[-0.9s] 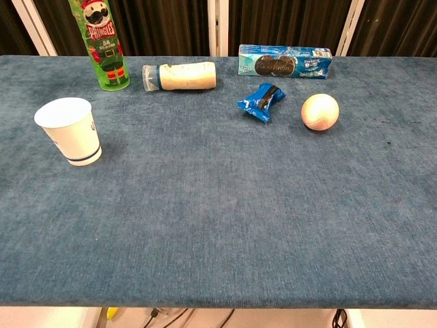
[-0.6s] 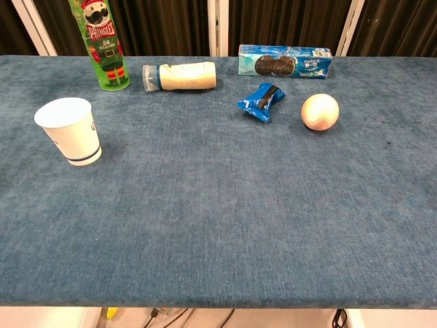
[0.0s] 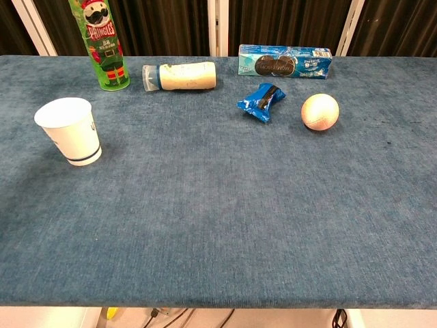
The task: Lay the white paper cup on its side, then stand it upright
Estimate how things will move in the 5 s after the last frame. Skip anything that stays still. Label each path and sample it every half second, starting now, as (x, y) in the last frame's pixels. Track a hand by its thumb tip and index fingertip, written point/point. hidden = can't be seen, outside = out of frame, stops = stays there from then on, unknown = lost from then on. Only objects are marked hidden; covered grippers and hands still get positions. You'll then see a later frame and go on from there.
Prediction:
white paper cup: (72, 131) (72, 131) (72, 131) (71, 133) (78, 129) (89, 104) (87, 112) (90, 131) (87, 138) stops
white and black robot hand: outside (42, 150)/(109, 72) (44, 150)/(117, 102) (48, 152)/(103, 115) (64, 148)/(100, 118) (90, 127)/(105, 93) (93, 134)/(99, 100) (94, 153)/(107, 119) (90, 157)/(107, 122) (83, 155)/(104, 105) (76, 175)/(128, 116)

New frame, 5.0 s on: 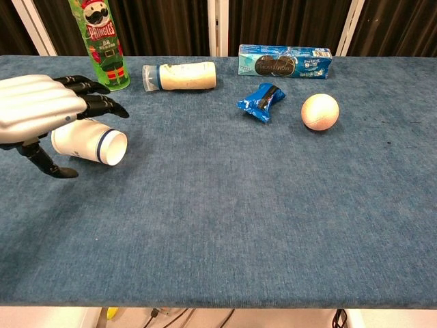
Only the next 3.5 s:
white paper cup: (87, 138) (87, 138) (96, 123) (105, 102) (83, 107) (82, 122) stops
white and black robot hand: (76, 175)/(128, 116) (79, 169)/(120, 131) (99, 148)/(125, 108) (114, 114)/(122, 71) (90, 111)/(85, 77) (92, 124)/(101, 94) (53, 100)/(63, 36) outside

